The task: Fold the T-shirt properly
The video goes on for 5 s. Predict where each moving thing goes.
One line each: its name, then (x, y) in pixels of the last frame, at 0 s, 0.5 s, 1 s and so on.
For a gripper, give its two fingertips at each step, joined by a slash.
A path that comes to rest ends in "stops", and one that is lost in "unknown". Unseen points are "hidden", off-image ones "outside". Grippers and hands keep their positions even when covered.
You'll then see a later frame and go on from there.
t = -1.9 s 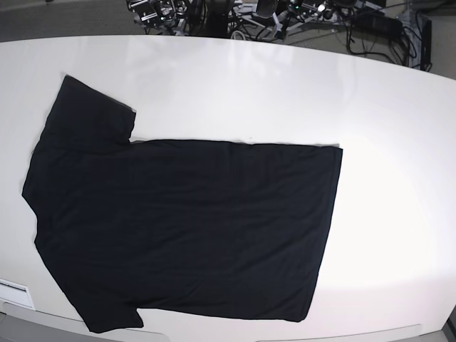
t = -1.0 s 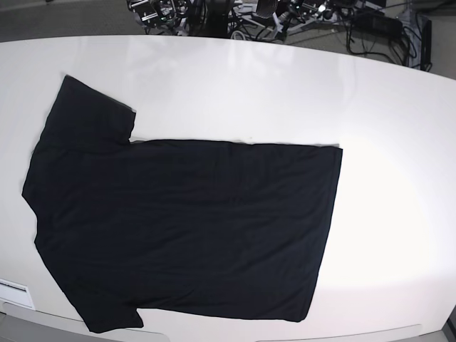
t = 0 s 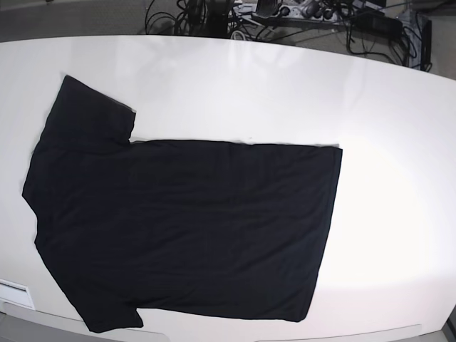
black T-shirt: (172, 217) (172, 217) (172, 217) (172, 217) (172, 217) (172, 217) (172, 218) (172, 218) (173, 217) (178, 213) (181, 185)
left gripper: outside outside outside (118, 45)/(123, 44) (138, 90)/(142, 88) (125, 88)/(130, 86) (115, 93)/(120, 90) (105, 97)/(110, 95) (95, 105)/(100, 103) (80, 108)/(85, 106) (73, 68)/(79, 66)
right gripper: outside outside outside (349, 80)/(352, 85) (355, 95)/(358, 108) (334, 125)/(341, 151) (321, 146)/(326, 161) (310, 163)/(314, 170) (312, 160)/(316, 167) (319, 152)/(323, 159) (318, 114)/(322, 121)

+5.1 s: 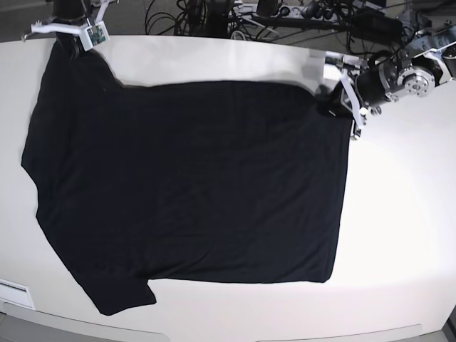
black T-shirt: (181, 178) (181, 156) (185, 143) (184, 154) (183, 165) (181, 171) (180, 178) (178, 182) stops
left gripper: (72, 58)/(78, 56) (89, 19)/(95, 17) outside outside (32, 93)/(37, 92) (55, 111)/(60, 110) (75, 131)/(79, 130) (74, 153)/(78, 152) (74, 167)/(79, 165) (74, 161)/(81, 159) (74, 153)/(82, 151)
right gripper: (318, 105)/(322, 112) (323, 70)/(328, 76) (331, 63)/(336, 70) (332, 84)/(337, 91) (333, 106)/(339, 111) (322, 128)/(327, 134) (315, 154)/(318, 160) (316, 181)/(318, 188) (313, 185)/(316, 191) (318, 191)/(322, 196) (310, 173)/(314, 179)

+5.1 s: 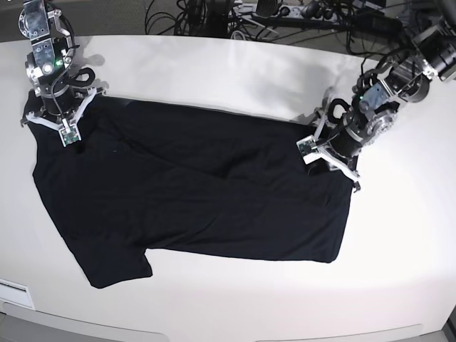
black T-shirt: (179, 185) (183, 146) (181, 120) stops
left gripper: (74, 151)/(82, 150) (69, 113)/(77, 111) (69, 82)/(77, 81) (60, 86)/(68, 85) (51, 91)/(59, 89) (47, 93)/(54, 92) (44, 95)/(51, 93) (38, 136)/(50, 134) (41, 195)/(53, 190) (55, 219)/(59, 211) (63, 216)/(67, 209)
right gripper: (308, 168)/(312, 174) (309, 116)/(314, 122) (318, 87)/(323, 93) (341, 126)/(350, 130) (364, 166)/(377, 167) (359, 181)/(371, 183) (341, 191)/(345, 197) (325, 184)/(336, 192) (333, 185)/(338, 192) stops

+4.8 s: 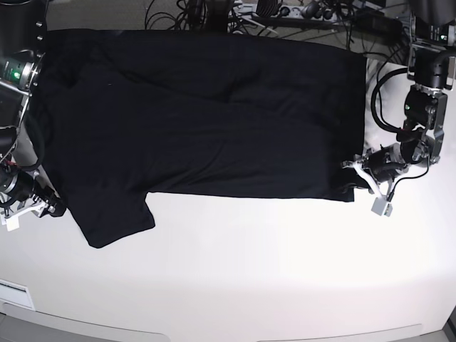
black T-shirt: (182, 120) (182, 120) (182, 120) (183, 121) (192, 122) (199, 118) (205, 120) (202, 104) (202, 100) (201, 96) (200, 94)
left gripper: (60, 215)/(65, 208) (67, 217)/(71, 209) (74, 219)/(76, 211) (86, 222)/(88, 214) (76, 193)/(80, 186) (68, 157)/(71, 151) (53, 162)/(56, 155) (48, 136)/(51, 131) (48, 134)/(51, 129) (48, 131)/(51, 126) (44, 135)/(56, 123)
right gripper: (333, 185)/(338, 192) (333, 185)/(338, 192) (333, 185)/(338, 192) (334, 184)/(339, 190) (334, 189)/(338, 196) (332, 192)/(336, 198) (343, 199)/(347, 206) (338, 165)/(341, 172) (354, 158)/(357, 165) (354, 144)/(357, 150) (351, 131)/(358, 144)

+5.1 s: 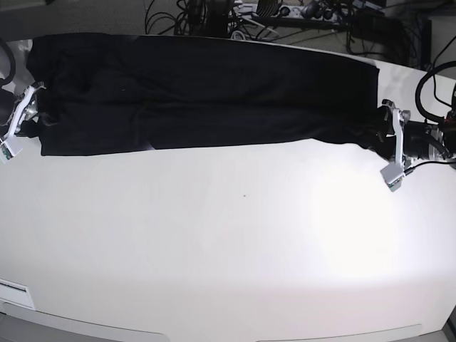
left gripper: (43, 136)/(57, 123) (46, 142)/(63, 137) (56, 151)/(72, 145) (53, 153)/(72, 148) (42, 161)/(64, 156) (53, 153)/(73, 148) (60, 144)/(75, 140) (80, 124)/(87, 121) (76, 101)/(80, 97) (66, 85)/(69, 81) (66, 98)/(70, 94)
right gripper: (350, 128)/(358, 143) (350, 128)/(358, 144) (350, 128)/(358, 144) (348, 128)/(357, 143) (340, 128)/(348, 141) stops

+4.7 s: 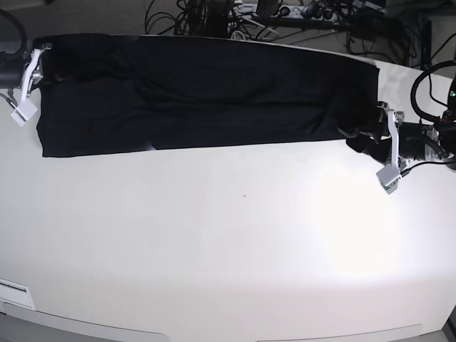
black T-shirt: (199, 94) (199, 94) (200, 94) (198, 97) (164, 104) (164, 104) (164, 105) (163, 105) (163, 106) (183, 121) (183, 119)
left gripper: (64, 81)/(68, 77) (68, 106)/(72, 103) (73, 127)/(78, 124) (84, 122)/(89, 119) (37, 130)/(44, 127) (33, 139)/(41, 138) (34, 138)/(42, 136) (35, 136)/(43, 134) (36, 134)/(44, 132) (68, 141)/(76, 138) (74, 124)/(82, 122)
right gripper: (338, 129)/(347, 142) (338, 130)/(346, 143) (337, 132)/(346, 145) (341, 138)/(350, 151) (355, 163)/(366, 176) (385, 176)/(389, 183) (356, 162)/(360, 169) (323, 147)/(328, 153) (290, 131)/(296, 138) (322, 150)/(328, 157) (318, 139)/(323, 145)

